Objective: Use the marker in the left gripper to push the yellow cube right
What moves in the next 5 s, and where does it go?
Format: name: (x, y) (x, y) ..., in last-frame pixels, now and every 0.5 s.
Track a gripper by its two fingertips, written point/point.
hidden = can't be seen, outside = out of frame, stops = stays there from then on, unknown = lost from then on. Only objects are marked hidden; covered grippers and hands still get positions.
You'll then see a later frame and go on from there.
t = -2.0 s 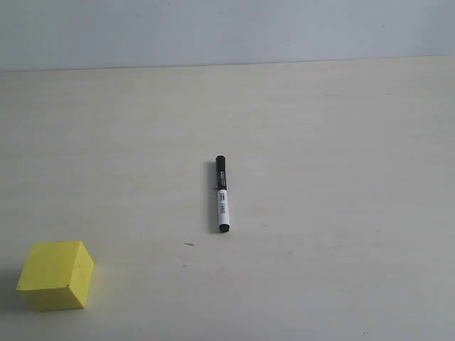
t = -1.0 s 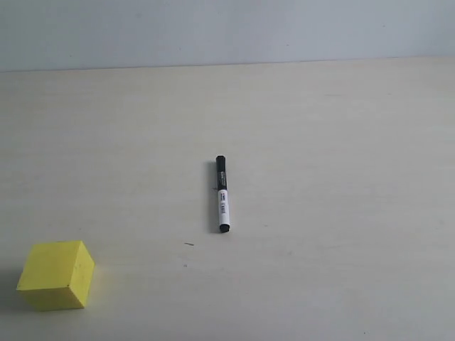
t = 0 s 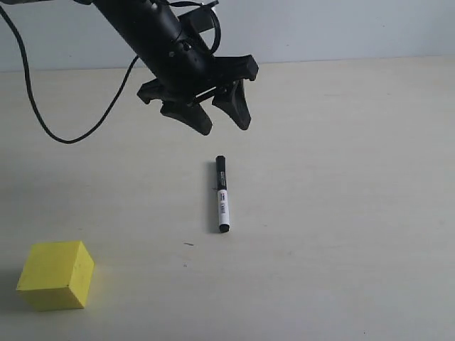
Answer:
black and white marker: (223, 194) (223, 194) (223, 194) (223, 194) (223, 194) (224, 192) (232, 185) (170, 113) (53, 135) (5, 174) (3, 223)
robot's left gripper: (210, 132)/(248, 128) (184, 108)/(227, 107) (204, 148)/(245, 148) (211, 187)/(251, 189) (207, 200)/(247, 204) (209, 204)/(248, 208) (223, 192)/(235, 197) (136, 105)/(141, 115) (18, 147)/(17, 160) outside outside

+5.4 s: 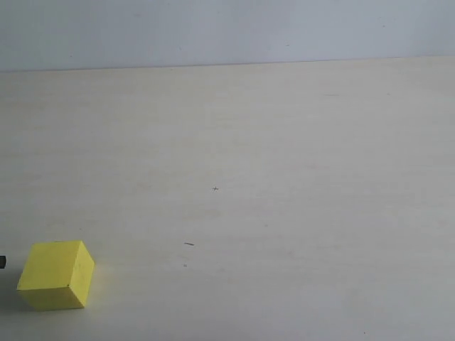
black and white marker: (1, 262) (2, 262) (3, 262) (3, 267) (7, 270) (9, 282) (39, 276) (54, 286) (53, 274) (70, 259) (85, 272)
yellow cube: (56, 276) (60, 276) (63, 276) (79, 276) (96, 281) (104, 282) (129, 280) (136, 279) (147, 278) (179, 276) (186, 276)
robot's left gripper: outside outside outside outside (4, 260)/outside outside (23, 272)/(15, 289) (39, 281)/(31, 297) (20, 275)/(14, 291) (79, 259)/(73, 275) (64, 264)/(58, 280)

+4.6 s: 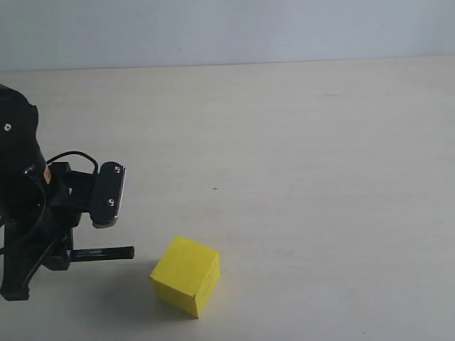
black and white marker: (75, 256) (88, 276) (102, 276) (79, 264) (87, 266) (133, 271) (128, 274) (123, 266) (171, 274) (186, 276) (195, 276)
yellow cube: (186, 276) (186, 276) (196, 279) (196, 279) (196, 279) (224, 279) (228, 278) (244, 278) (255, 278) (272, 278) (292, 281)
robot's left gripper: (67, 255)/(62, 271) (75, 272)/(68, 288) (90, 277)/(85, 294) (64, 264)/(59, 279) (77, 265)/(70, 281) (127, 270)/(120, 286) (114, 273)/(110, 289) (122, 263)/(118, 279) (148, 274)/(144, 290) (151, 268)/(147, 284) (181, 273)/(176, 290)

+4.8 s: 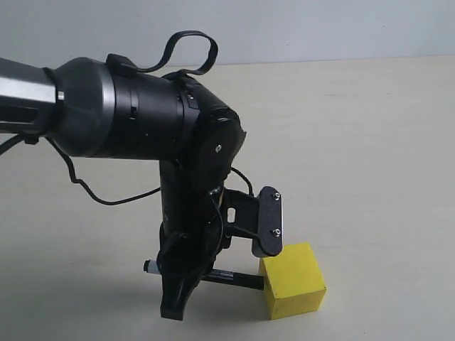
black and white marker: (205, 275) (181, 278) (178, 284) (218, 268) (182, 251) (202, 260) (223, 270) (240, 277) (244, 275) (251, 255) (237, 270)
yellow cube: (292, 281) (292, 281) (292, 281) (302, 281) (322, 283) (327, 285) (332, 286) (340, 288) (359, 290) (363, 290) (363, 290)
robot's left gripper: (192, 270)/(187, 287) (169, 275)/(166, 291) (167, 281)/(164, 298) (206, 266)/(204, 282) (174, 248)/(171, 264) (223, 257)/(220, 273) (191, 257)/(188, 273) (244, 273)/(240, 289) (229, 273)/(227, 289) (238, 253)/(240, 271) (219, 273)/(220, 291)

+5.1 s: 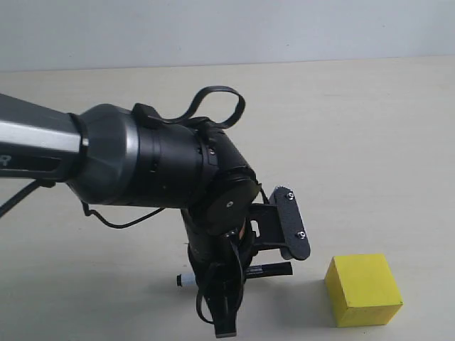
black and white marker: (235, 274) (278, 278) (255, 278) (265, 275) (275, 272) (291, 290) (280, 265) (261, 228) (230, 182) (216, 176) (217, 190)
yellow cube: (363, 290) (368, 291) (368, 291) (386, 294) (403, 298) (407, 298) (408, 299) stops
robot's left gripper: (224, 274)/(225, 292) (265, 275)/(266, 293) (242, 275)/(241, 292) (301, 286)/(301, 305) (264, 269)/(264, 286) (276, 288)/(275, 306) (309, 304)/(309, 324) (262, 277)/(263, 295) (199, 145)/(210, 152) (215, 186)/(228, 185) (213, 202)/(226, 202)

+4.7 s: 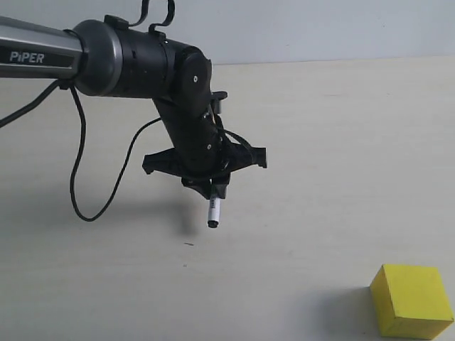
black and white marker: (217, 186) (217, 192) (215, 195) (210, 195) stops
robot's left gripper: (212, 196)/(226, 196) (213, 203)/(226, 203) (206, 203)/(233, 202) (206, 202)/(234, 201) (202, 169)/(226, 169) (213, 107)/(213, 108) (193, 131)/(194, 131) (191, 126)/(192, 126) outside outside outside

